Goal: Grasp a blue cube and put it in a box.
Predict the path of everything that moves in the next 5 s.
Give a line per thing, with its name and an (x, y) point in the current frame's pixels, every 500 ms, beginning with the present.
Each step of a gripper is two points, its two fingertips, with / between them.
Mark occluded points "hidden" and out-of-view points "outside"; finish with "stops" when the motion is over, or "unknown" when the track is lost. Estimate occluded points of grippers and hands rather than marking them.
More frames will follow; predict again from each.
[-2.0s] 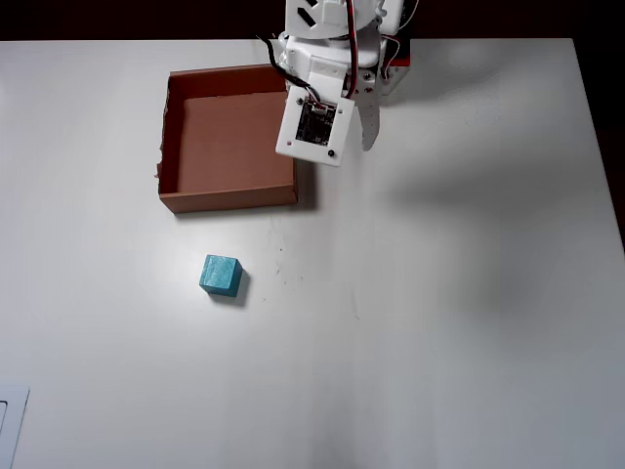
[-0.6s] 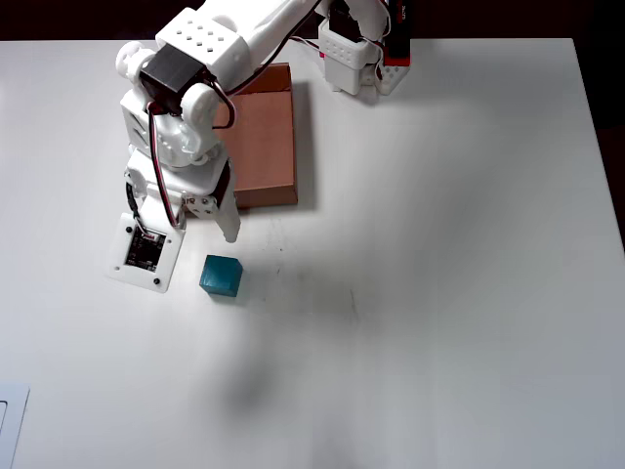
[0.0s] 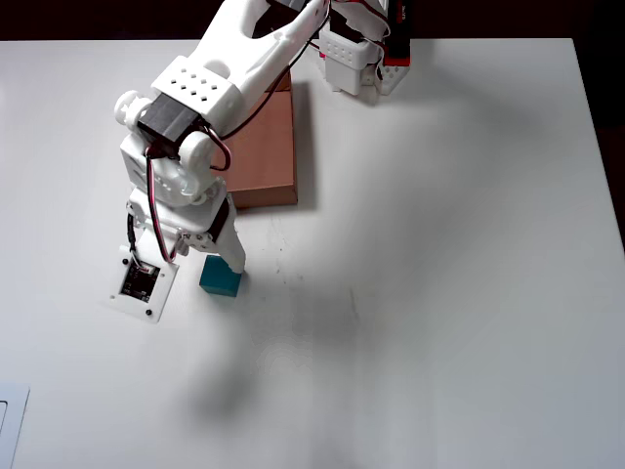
blue cube: (221, 276) (221, 276) (221, 276) (220, 276) (218, 276) (215, 277) (215, 278) (207, 262) (197, 199) (203, 138) (233, 115)
gripper: (191, 265)/(207, 282) (190, 275)/(215, 301) (197, 276)/(221, 302) (201, 281)/(220, 300) (205, 280)/(212, 288) (205, 281)/(207, 282) (205, 281)/(207, 282) (198, 264)/(200, 266) (185, 206)/(186, 208) (193, 127)/(193, 129) (225, 107)/(226, 109)

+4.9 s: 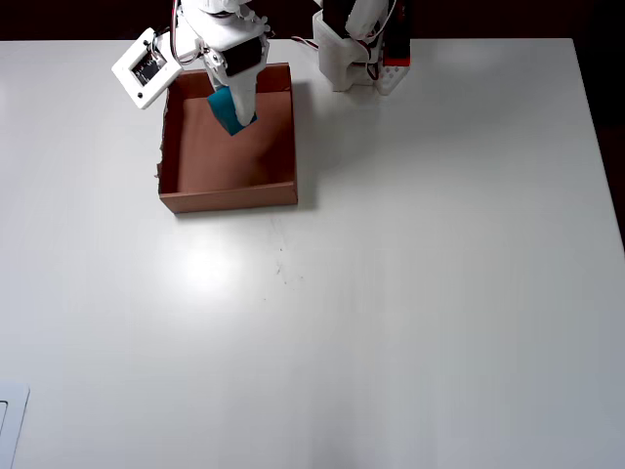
blue cube: (231, 110) (238, 136) (244, 148) stops
gripper: (222, 105)/(222, 107) (231, 132)/(231, 133) (237, 147)/(238, 149) (240, 149)/(240, 156) (244, 147)/(245, 168) (237, 136)/(237, 158) (230, 113)/(231, 135) (251, 128)/(256, 137) (310, 126)/(310, 126) (341, 126)/(341, 126) (349, 130)/(349, 130)

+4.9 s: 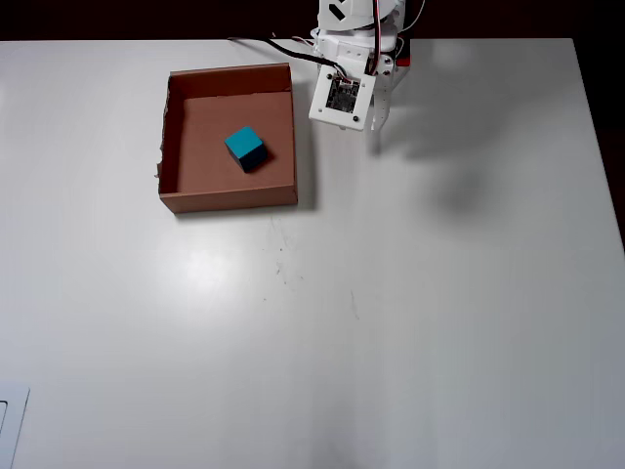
gripper: (348, 130)/(348, 130) (348, 134)/(348, 134) (349, 143)/(349, 143) (349, 144)/(350, 144) (350, 146)/(359, 150) stops

